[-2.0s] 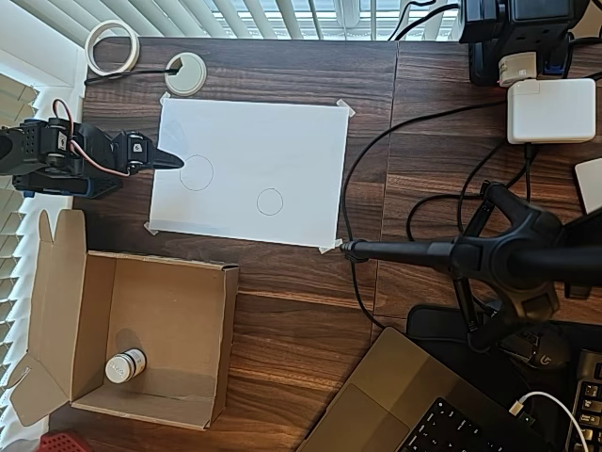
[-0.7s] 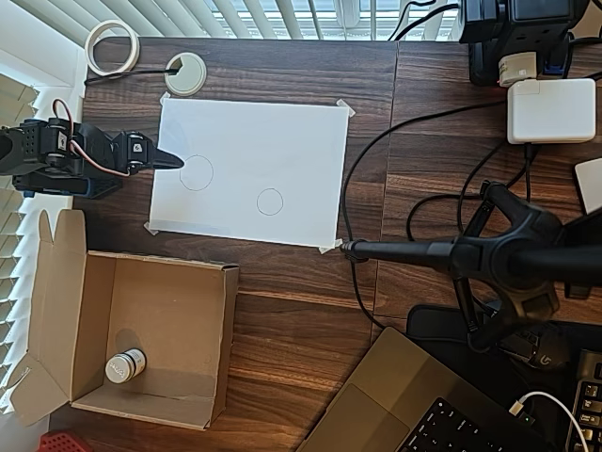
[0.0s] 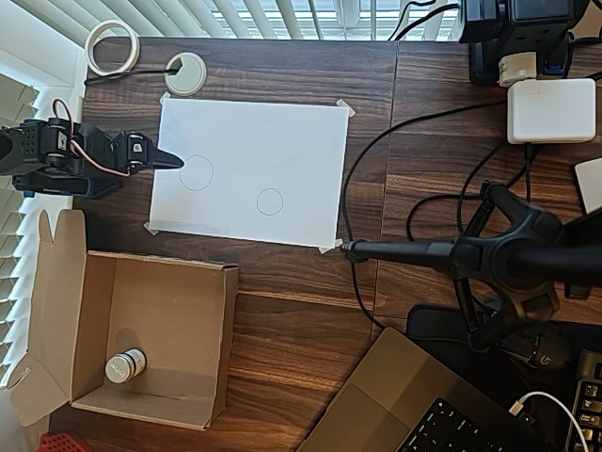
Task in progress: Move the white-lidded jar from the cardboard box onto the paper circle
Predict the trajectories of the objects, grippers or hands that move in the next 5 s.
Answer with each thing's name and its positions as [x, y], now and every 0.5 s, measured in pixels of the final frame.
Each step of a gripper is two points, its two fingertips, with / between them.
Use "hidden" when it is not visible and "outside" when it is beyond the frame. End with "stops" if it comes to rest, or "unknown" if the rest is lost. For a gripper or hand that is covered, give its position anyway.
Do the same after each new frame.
gripper: [184, 166]/[184, 166] [186, 166]/[187, 165] [191, 170]/[201, 164] [174, 207]/[186, 193] [147, 316]/[170, 305] [93, 400]/[123, 395] [107, 407]/[143, 396] [107, 398]/[145, 383] [119, 386]/[156, 370] [121, 389]/[157, 372] [121, 382]/[156, 365]

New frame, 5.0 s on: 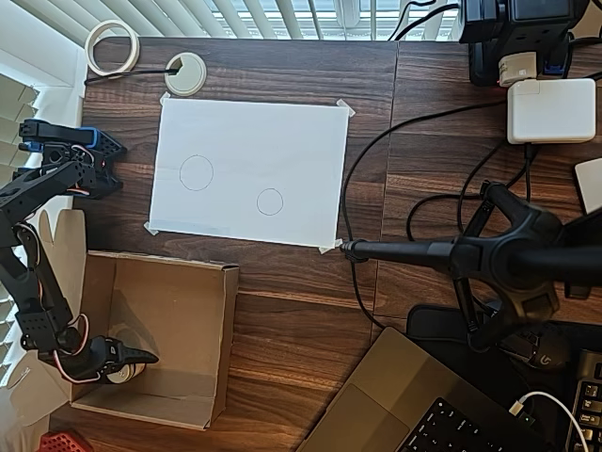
white-lidded jar: [125, 365] [125, 369] [127, 368] [162, 328] [205, 277] [247, 226] [263, 198] [267, 205] [262, 207] [264, 203] [264, 202]
gripper: [121, 382]/[156, 365] [124, 380]/[149, 368] [123, 381]/[146, 371] [130, 381]/[153, 369] [161, 375]/[185, 357] [259, 254]/[271, 227] [274, 213]/[280, 188] [274, 221]/[279, 197] [270, 223]/[276, 200] [272, 217]/[277, 193] [273, 216]/[278, 193]

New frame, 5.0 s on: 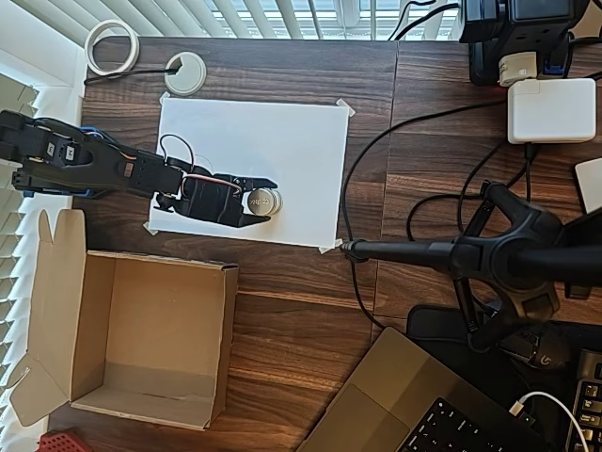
gripper: [273, 216]/[278, 193] [275, 217]/[283, 185] [270, 217]/[281, 180] [221, 182]/[225, 154] [198, 164]/[202, 154] [181, 168]/[185, 166] [179, 167]/[179, 167] stops

